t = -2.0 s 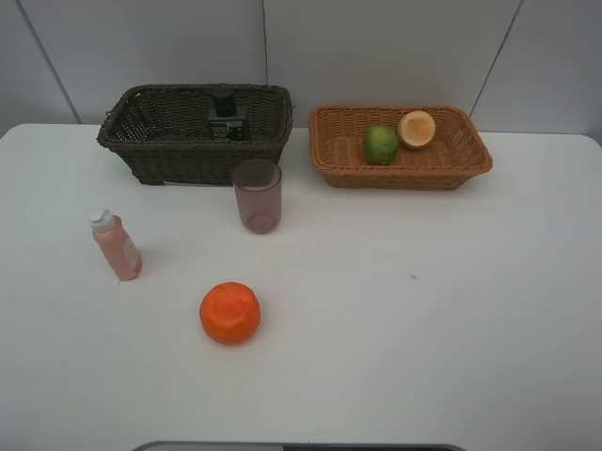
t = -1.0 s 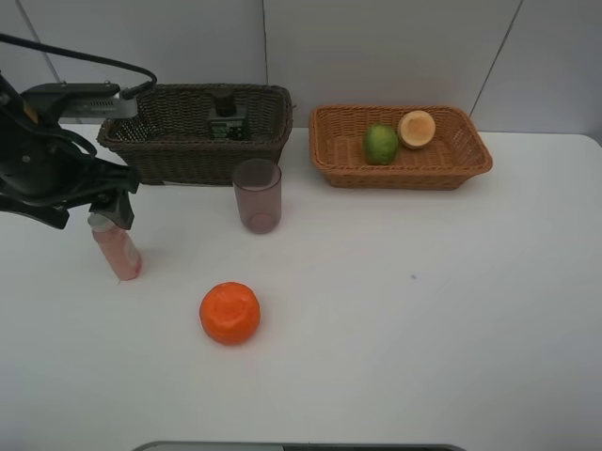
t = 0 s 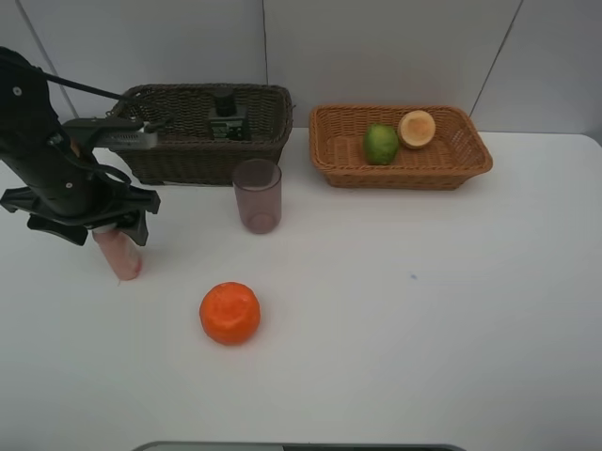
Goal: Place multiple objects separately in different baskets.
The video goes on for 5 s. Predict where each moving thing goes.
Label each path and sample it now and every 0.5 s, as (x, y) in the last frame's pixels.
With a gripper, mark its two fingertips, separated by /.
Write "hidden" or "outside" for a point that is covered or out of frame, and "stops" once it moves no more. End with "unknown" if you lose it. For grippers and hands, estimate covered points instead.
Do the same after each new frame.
pink bottle with white cap: (117, 246) (116, 247) (116, 248) (115, 233) (125, 168) (150, 78) (184, 112) (183, 125) stops
black robot gripper: (82, 245)/(143, 245) (90, 246)/(134, 246) (96, 246)/(127, 247) (94, 230)/(127, 232) (105, 165)/(137, 166) (132, 73)/(161, 76) (168, 107)/(192, 112) (166, 119)/(193, 125) (153, 107)/(190, 113) (140, 80)/(192, 84) (177, 88)/(231, 97)

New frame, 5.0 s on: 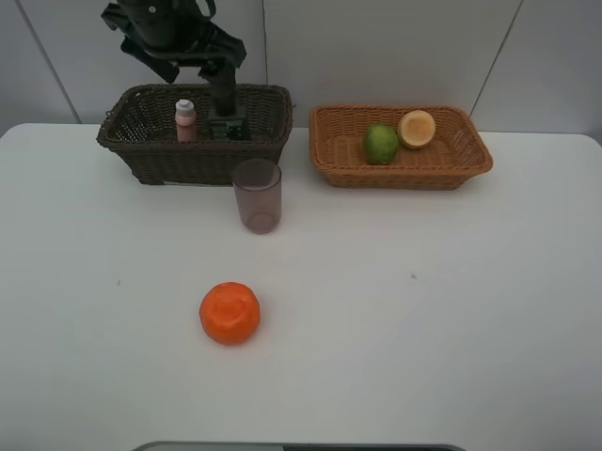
translucent purple cup: (258, 195) (258, 195) (258, 195) (258, 195) (258, 195) (258, 195) (259, 195) (256, 178) (222, 121) (125, 60) (89, 59)
black robot gripper: (171, 83)/(226, 91) (240, 147)/(283, 165) (250, 191)/(287, 212) (257, 203)/(292, 225) (257, 217)/(289, 242) (261, 215)/(284, 234) (261, 210)/(277, 224) (258, 191)/(277, 204) (228, 128)/(254, 139) (139, 61)/(166, 70) (102, 56)/(128, 64)

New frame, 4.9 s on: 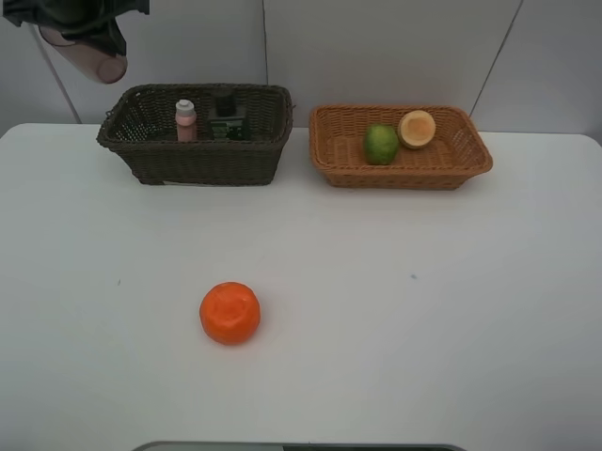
translucent purple cup: (83, 51) (109, 85) (134, 118) (149, 126) (151, 128) (151, 128) hidden hidden hidden hidden hidden
black robot gripper: (97, 48)/(123, 56) (117, 80)/(142, 88) (137, 113)/(160, 119) (132, 109)/(170, 112) (125, 84)/(179, 80) (169, 118)/(226, 129) (195, 214)/(241, 234) (216, 277)/(251, 301) (217, 291)/(231, 322) (217, 294)/(229, 325) (218, 304)/(228, 339)

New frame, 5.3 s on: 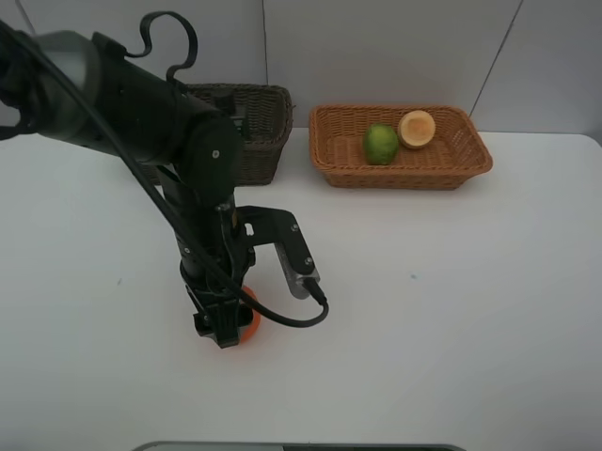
orange fruit: (229, 313) (229, 313) (229, 313) (229, 313) (229, 313) (252, 268) (276, 220) (325, 158) (363, 109) (372, 95) (363, 112)
black robot gripper: (219, 310)/(228, 348) (221, 308)/(232, 344) (220, 311)/(229, 350) (219, 311)/(228, 350) (219, 311)/(228, 350) (240, 270)/(251, 307) (263, 224)/(276, 260) (315, 160)/(340, 190) (366, 108)/(387, 139) (383, 95)/(391, 129) (372, 114)/(382, 147)

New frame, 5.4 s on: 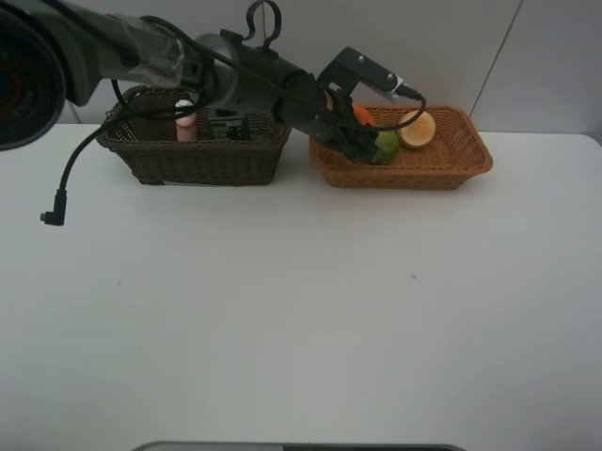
orange fruit: (356, 125) (354, 126) (348, 136) (342, 147) stops
black robot gripper: (364, 128)/(376, 161) (363, 126)/(376, 162) (360, 124)/(374, 163) (361, 117)/(369, 156) (312, 98)/(327, 126) (203, 83)/(258, 95) outside outside outside outside outside

